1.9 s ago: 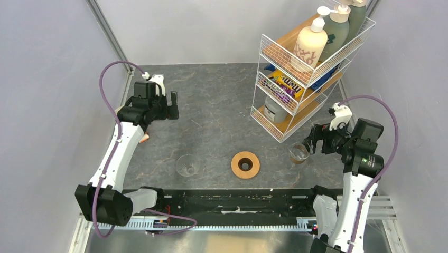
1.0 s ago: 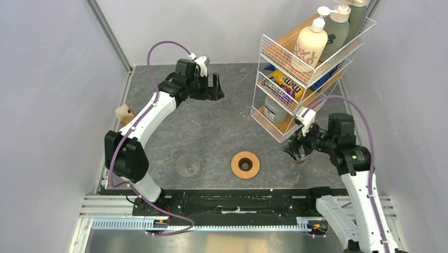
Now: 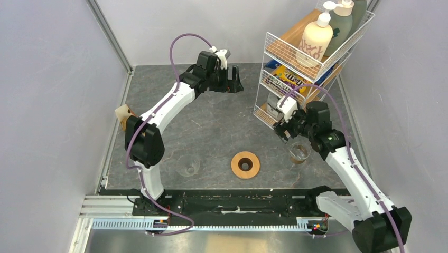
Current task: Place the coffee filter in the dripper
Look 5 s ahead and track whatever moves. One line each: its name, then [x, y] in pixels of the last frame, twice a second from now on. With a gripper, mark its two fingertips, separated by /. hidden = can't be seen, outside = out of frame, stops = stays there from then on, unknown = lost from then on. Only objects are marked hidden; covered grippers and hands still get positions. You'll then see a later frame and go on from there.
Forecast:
white wire shelf rack with groceries: [312, 67] [312, 64] [314, 62] [314, 62] [318, 61] [322, 60] [334, 59] [348, 59] stops
robot's left gripper: [227, 88]/[242, 89] [230, 88]/[246, 90] [220, 87]/[236, 88] [195, 89]/[211, 87] [192, 89]/[208, 87] [193, 89]/[209, 87] [194, 91]/[210, 89] [196, 91]/[211, 90] [198, 93]/[213, 94] [199, 94]/[214, 94] [194, 90]/[208, 88]
robot's right gripper: [275, 130]/[286, 116] [297, 122]/[311, 111] [279, 125]/[290, 108] [241, 114]/[249, 97] [252, 99]/[258, 83] [264, 103]/[268, 87] [289, 106]/[294, 90] [302, 115]/[312, 98] [298, 139]/[308, 120] [310, 171]/[321, 155] [308, 176]/[318, 161]

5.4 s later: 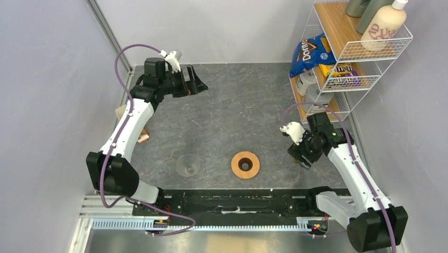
small glass carafe with brown band: [299, 154] [286, 145] [273, 136] [258, 128] [241, 124] [231, 121] stops
robot's left gripper: [192, 91]/[207, 88] [190, 93]/[204, 90] [184, 95]/[199, 91] [173, 96]/[187, 91] [169, 97]/[184, 92] [169, 98]/[184, 92] [171, 99]/[185, 94] [186, 118]/[196, 115] [184, 110]/[194, 109] [184, 113]/[194, 112] [183, 114]/[193, 113]
robot's right gripper: [300, 165]/[309, 153] [292, 156]/[299, 145] [278, 144]/[284, 132] [255, 134]/[261, 122] [238, 132]/[245, 120] [229, 130]/[236, 118] [230, 126]/[239, 111] [261, 141]/[269, 133] [254, 149]/[261, 147] [251, 153]/[256, 153] [251, 157]/[253, 157]

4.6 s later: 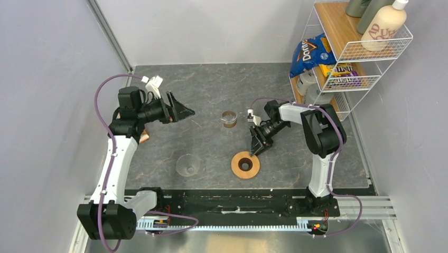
round wooden dripper collar: [245, 165] [244, 166] [241, 157] [235, 135] [228, 113] [226, 106] [227, 110] stops
robot's left gripper: [184, 113]/[194, 112] [183, 114]/[193, 113] [183, 115]/[193, 114] [180, 105]/[191, 107] [181, 106]/[191, 108] [181, 106]/[192, 107] [181, 105]/[192, 106] [181, 105]/[192, 106] [181, 105]/[192, 106] [183, 107]/[195, 109] [203, 122]/[210, 128]
robot's right gripper: [250, 155]/[255, 155] [252, 157]/[252, 157] [250, 148]/[250, 148] [234, 103]/[234, 103] [238, 98]/[238, 98] [240, 106]/[240, 106] [240, 108]/[241, 109] [240, 110]/[240, 111] [240, 109]/[241, 113] [242, 109]/[247, 116] [252, 122]/[259, 124]

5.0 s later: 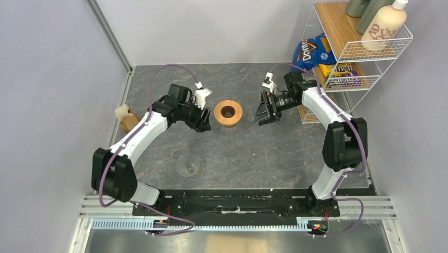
clear glass dripper cone: [188, 166] [188, 166] [188, 166] [188, 166] [188, 166] [188, 166] [188, 166] [188, 165] [193, 150] [210, 112] [225, 100]
robot's left gripper: [202, 122]/[210, 128] [209, 121]/[215, 127] [210, 119]/[218, 125] [210, 118]/[219, 124] [206, 118]/[216, 125] [178, 139]/[183, 150] [180, 151]/[184, 161] [188, 156]/[189, 159] [187, 156]/[187, 156] [201, 101]/[201, 101] [216, 96]/[216, 96]
robot's right gripper: [252, 122]/[259, 124] [254, 126]/[261, 127] [254, 127]/[261, 128] [254, 127]/[261, 128] [255, 127]/[262, 128] [256, 131]/[263, 130] [258, 132]/[265, 130] [258, 133]/[265, 131] [259, 124]/[267, 121] [261, 100]/[274, 96] [267, 89]/[283, 83]

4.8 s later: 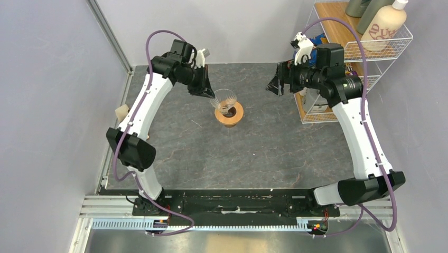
robot's left gripper: [214, 96]/[214, 96] [219, 94]/[219, 94] [221, 99]/[221, 99] [221, 101]/[221, 101] [211, 95]/[220, 94] [212, 102]/[218, 101] [214, 103]/[220, 102] [217, 104]/[222, 103] [219, 105]/[222, 104] stops
robot's right gripper: [266, 87]/[283, 81] [265, 92]/[281, 85] [265, 93]/[281, 86] [264, 94]/[279, 87] [258, 101]/[271, 98] [245, 103]/[255, 104] [239, 102]/[248, 104] [237, 104]/[243, 106] [238, 104]/[242, 105] stops

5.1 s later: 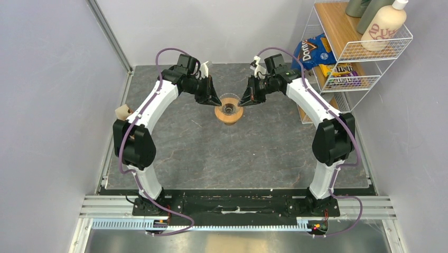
robot's left gripper: [221, 105]/[221, 105] [221, 104]/[222, 104] [222, 103]/[222, 103] [222, 103]/[222, 103] [221, 103]/[222, 103] [221, 102]/[221, 102] [221, 103]/[224, 102] [215, 102]/[227, 98] [190, 89]/[205, 86] [159, 106]/[175, 102] [136, 119]/[153, 117]
robot's right gripper: [239, 105]/[239, 105] [239, 104]/[239, 104] [240, 103]/[240, 103] [240, 103]/[240, 103] [239, 103]/[239, 103] [239, 101]/[239, 101] [236, 101]/[241, 103] [233, 99]/[243, 103] [240, 94]/[251, 97] [235, 99]/[247, 97] [220, 113]/[231, 105]

